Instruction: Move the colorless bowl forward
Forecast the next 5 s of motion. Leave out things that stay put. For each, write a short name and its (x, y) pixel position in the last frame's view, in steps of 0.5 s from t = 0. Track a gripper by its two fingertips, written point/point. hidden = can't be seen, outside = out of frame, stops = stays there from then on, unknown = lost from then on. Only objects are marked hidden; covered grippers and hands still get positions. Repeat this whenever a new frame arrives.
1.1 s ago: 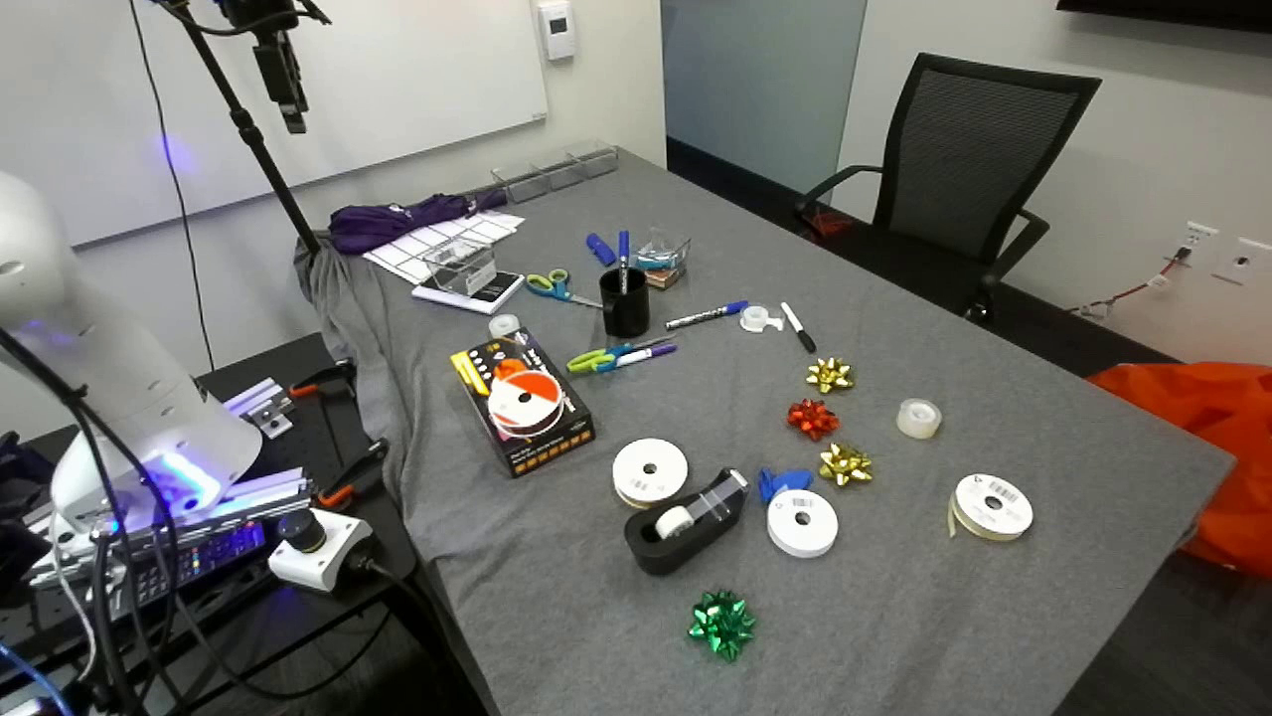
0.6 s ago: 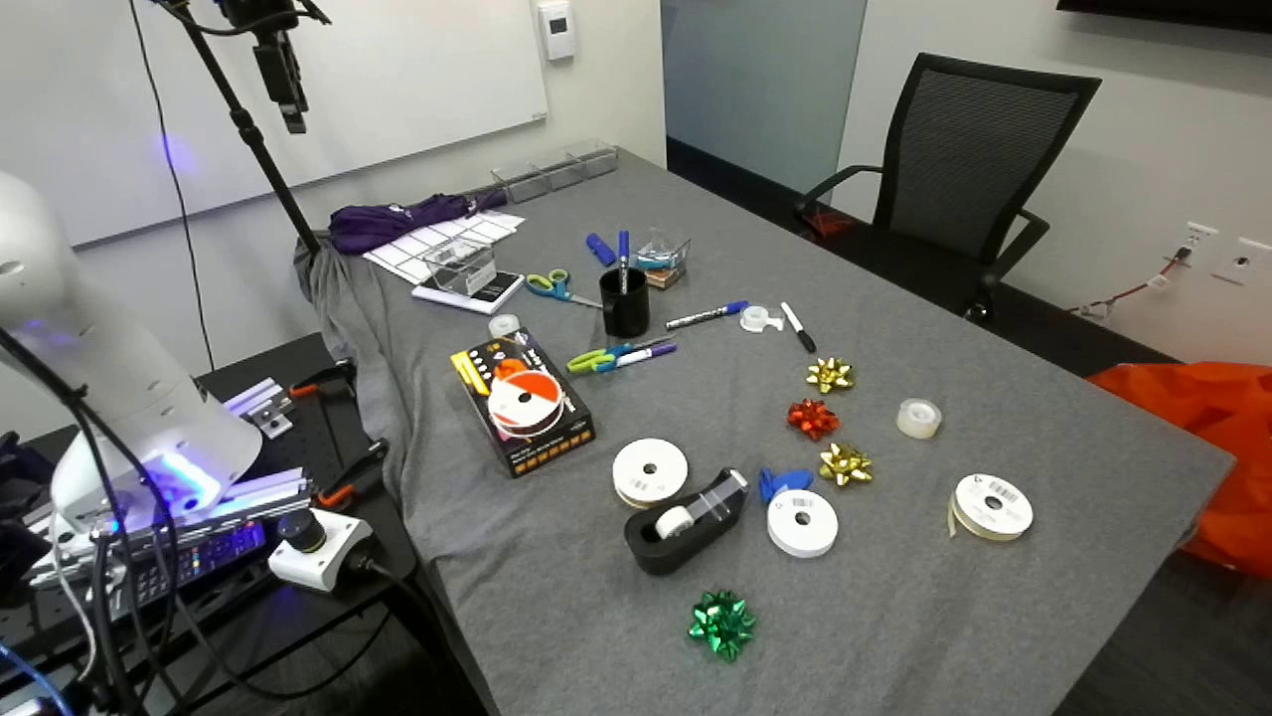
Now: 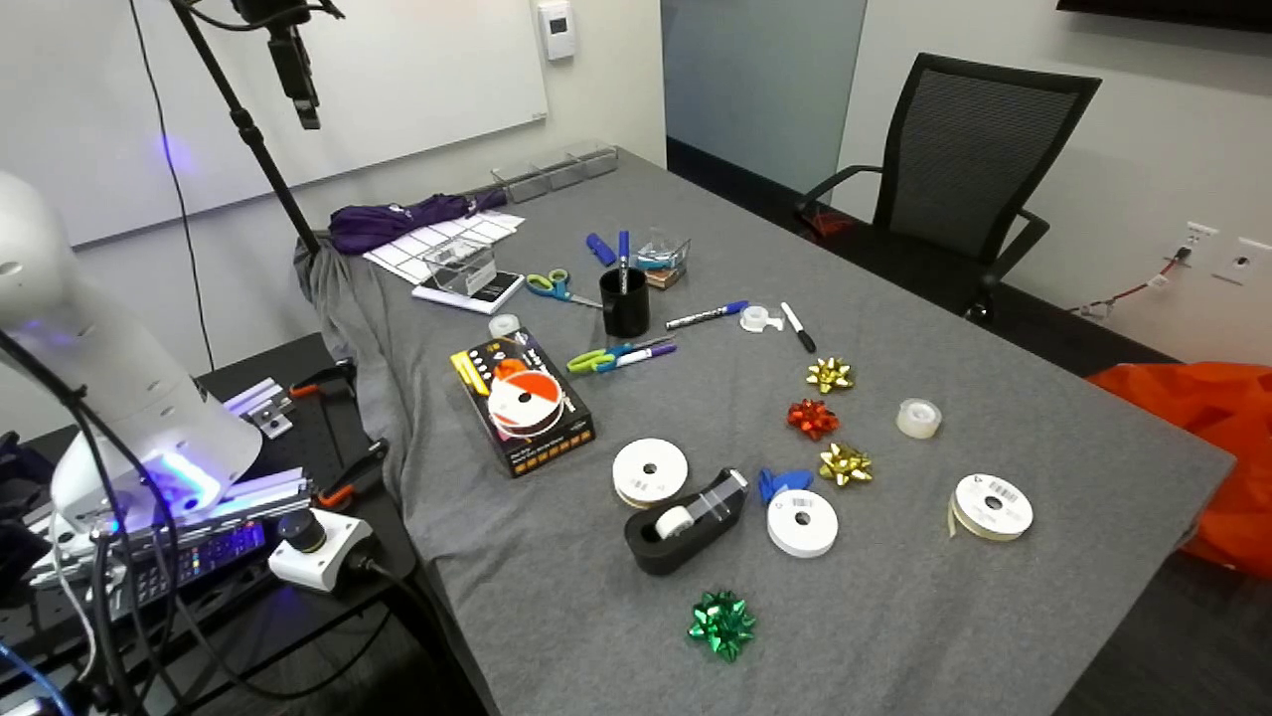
robot gripper: (310, 127)/(314, 107) (332, 132)/(337, 107) (361, 151)/(370, 123) (396, 204)/(418, 177) (407, 238)/(436, 212) (428, 256)/(453, 230) (439, 263)/(462, 238) (445, 263)/(467, 241) (442, 270)/(461, 252) (440, 277)/(454, 263) (438, 280)/(450, 270)

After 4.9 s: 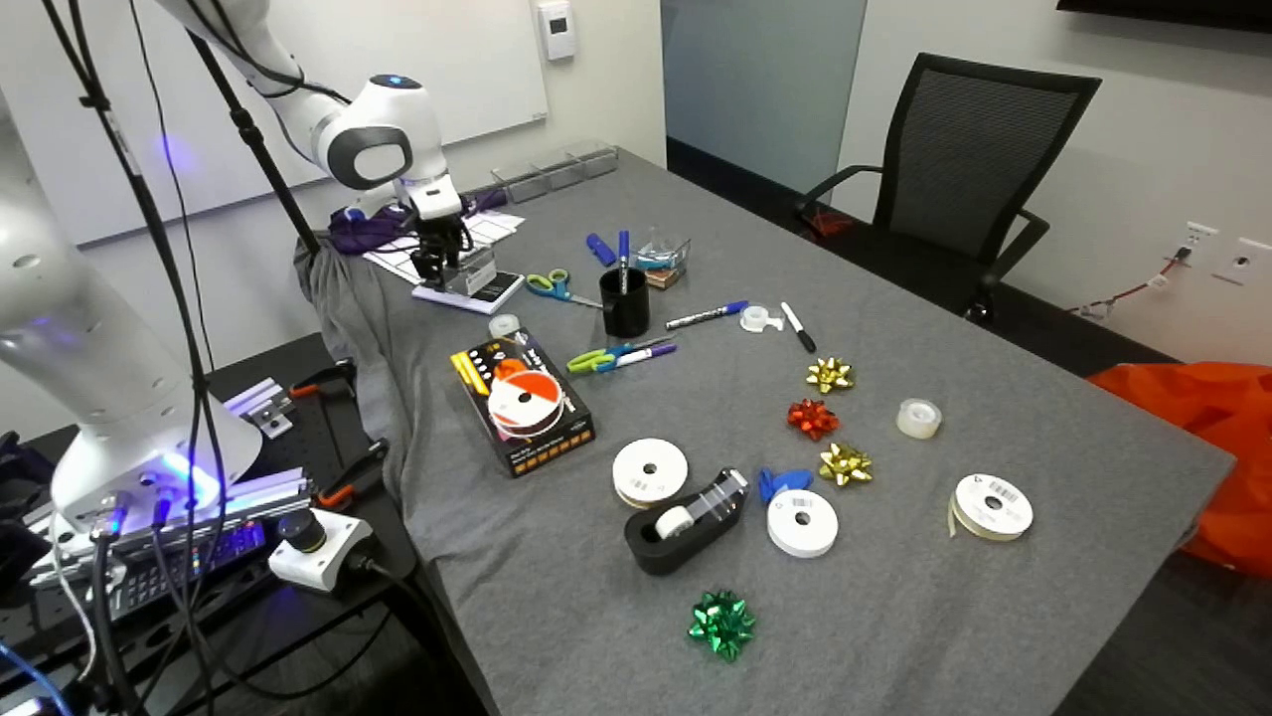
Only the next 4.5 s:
clear plastic container: (461, 266) (462, 249) (464, 231) (468, 214) (509, 201) (550, 188) (568, 207) (574, 216) (577, 220) (580, 224)
robot gripper: (437, 282)/(449, 273) (445, 265)/(455, 256) (452, 247)/(461, 239) (462, 230)/(470, 222) (499, 216)/(507, 208) (536, 202)/(544, 194) (554, 219)/(562, 212) (556, 226)/(571, 214) (552, 227)/(576, 211) (549, 229)/(582, 207)

